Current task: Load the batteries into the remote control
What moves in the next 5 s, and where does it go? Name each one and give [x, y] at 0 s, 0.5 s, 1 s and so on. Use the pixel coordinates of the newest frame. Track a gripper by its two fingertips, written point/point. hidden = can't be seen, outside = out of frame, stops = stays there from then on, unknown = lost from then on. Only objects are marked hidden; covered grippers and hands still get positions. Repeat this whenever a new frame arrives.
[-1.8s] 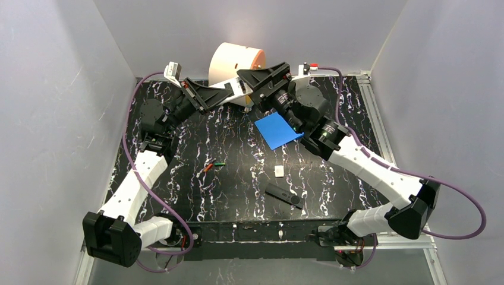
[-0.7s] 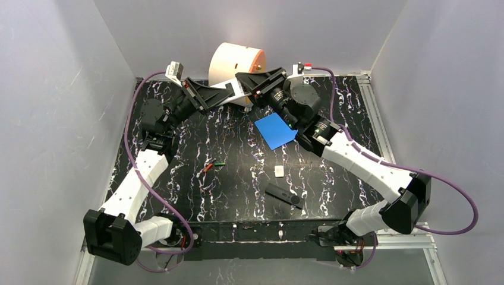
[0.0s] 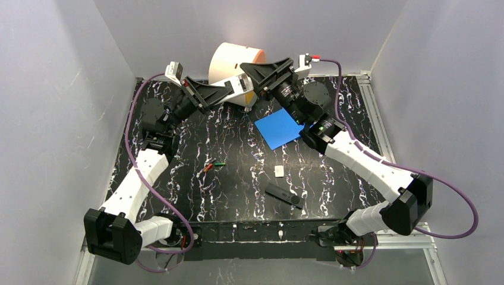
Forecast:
white remote control: [229, 90] [228, 90] [228, 90] [222, 96] [200, 114] [183, 126] [175, 123] [170, 124] [169, 124] [167, 125] [172, 125]
robot's left gripper: [231, 90]/[230, 89] [231, 90]/[230, 89] [231, 90]/[230, 88] [226, 96]/[226, 95] [201, 115]/[203, 114] [184, 127]/[186, 125] [175, 125]/[177, 123] [170, 127]/[172, 126] stops
robot's right gripper: [243, 63]/[245, 73] [241, 73]/[242, 77] [240, 74]/[243, 79] [272, 71]/[279, 81] [241, 129]/[253, 131] [215, 161]/[226, 154] [215, 150]/[227, 153] [221, 157]/[229, 163] [217, 160]/[225, 166] [220, 161]/[226, 163] [230, 162]/[233, 162]

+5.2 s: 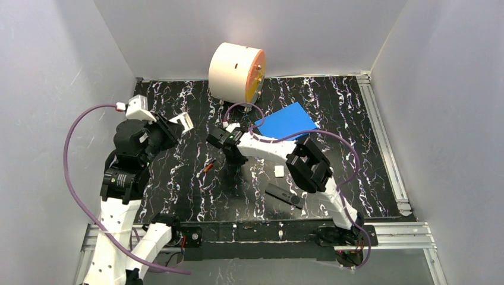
white remote control: [178, 125] [191, 124] [192, 124] [210, 123] [226, 120] [228, 126] [229, 130] [230, 133] stops
green battery: hidden hidden hidden hidden hidden [248, 123] [248, 127] [247, 133] [247, 136] stops
robot's left gripper: [179, 127]/[181, 126] [193, 125]/[196, 125] [194, 125]/[196, 124] [212, 124]/[214, 124] [228, 121]/[228, 120] [230, 126]/[230, 124] [231, 134]/[232, 132] stops
robot's right gripper: [237, 164]/[240, 163] [247, 174]/[256, 169] [251, 177]/[253, 176] [257, 158]/[259, 157] [258, 128]/[260, 128] [247, 120]/[249, 121] [247, 131]/[249, 131] [247, 135]/[249, 136] [246, 138]/[248, 139] stops

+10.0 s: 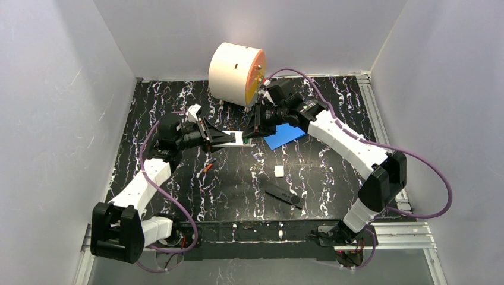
white remote control: [234, 139] [234, 138] [234, 138] [234, 139] [234, 137] [233, 133] [233, 128] [232, 123] stops
green battery: [246, 140] [250, 137] [249, 141] [247, 141] [247, 139] [249, 132] [248, 126] hidden hidden hidden hidden
robot's left gripper: [234, 140]/[234, 139] [234, 140]/[234, 138] [234, 140]/[235, 138] [234, 140]/[235, 138] [234, 139]/[235, 138] [236, 134]/[236, 131] [235, 128]/[235, 126] [235, 124]/[235, 122] stops
robot's right gripper: [243, 134]/[246, 135] [246, 131]/[249, 133] [246, 137]/[249, 139] [244, 138]/[248, 140] [246, 131]/[255, 136] [247, 121]/[259, 127] [246, 116]/[255, 123] [245, 118]/[252, 123] stops

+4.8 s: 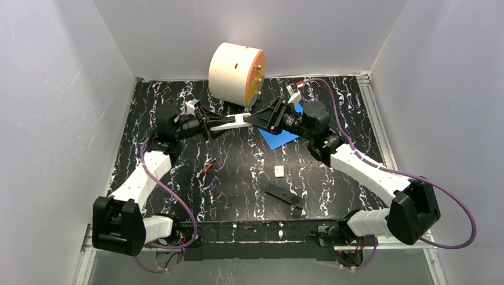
white remote control: [232, 122] [231, 122] [230, 120] [229, 116] [226, 111] stops
green battery: hidden hidden hidden [244, 112] [239, 104] [237, 102] hidden hidden [235, 105] [235, 103] [240, 107]
robot's left gripper: [235, 123]/[234, 120] [234, 122]/[234, 120] [234, 122]/[234, 120] [231, 117]/[231, 115] [227, 111]/[227, 108] [226, 110]/[226, 107] [226, 112]/[226, 110] stops
robot's right gripper: [247, 117]/[251, 121] [247, 117]/[250, 120] [247, 117]/[251, 121] [251, 111]/[256, 118] [238, 108]/[244, 114] [238, 101]/[244, 108] [239, 100]/[244, 107] [238, 100]/[244, 108] [239, 100]/[242, 107] [238, 101]/[239, 104] [242, 99]/[246, 110]

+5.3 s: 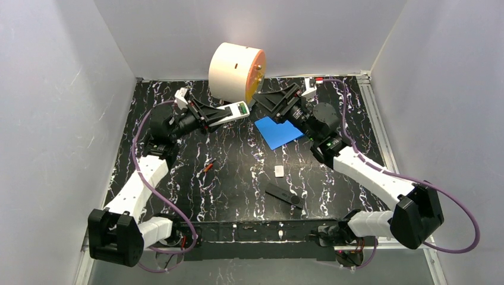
white remote control: [228, 113] [232, 115] [232, 117] [233, 118] [234, 125] [232, 136] [224, 141] [218, 141] stops
green battery: [243, 109] [247, 114] [248, 115] [248, 117] [248, 126] [245, 137] [237, 143] [231, 142] stops
robot's left gripper: [231, 115]/[230, 113] [234, 118]/[234, 116] [235, 120]/[235, 118] [235, 120]/[235, 118] [236, 130]/[236, 128] [235, 138]/[236, 137] [226, 144]/[226, 143] [220, 143]/[221, 141] stops
robot's right gripper: [255, 94]/[259, 103] [251, 113]/[256, 118] [249, 117]/[251, 121] [248, 117]/[252, 121] [287, 112]/[299, 117] [277, 164]/[291, 155] [281, 174]/[285, 158] [281, 179]/[283, 163] stops

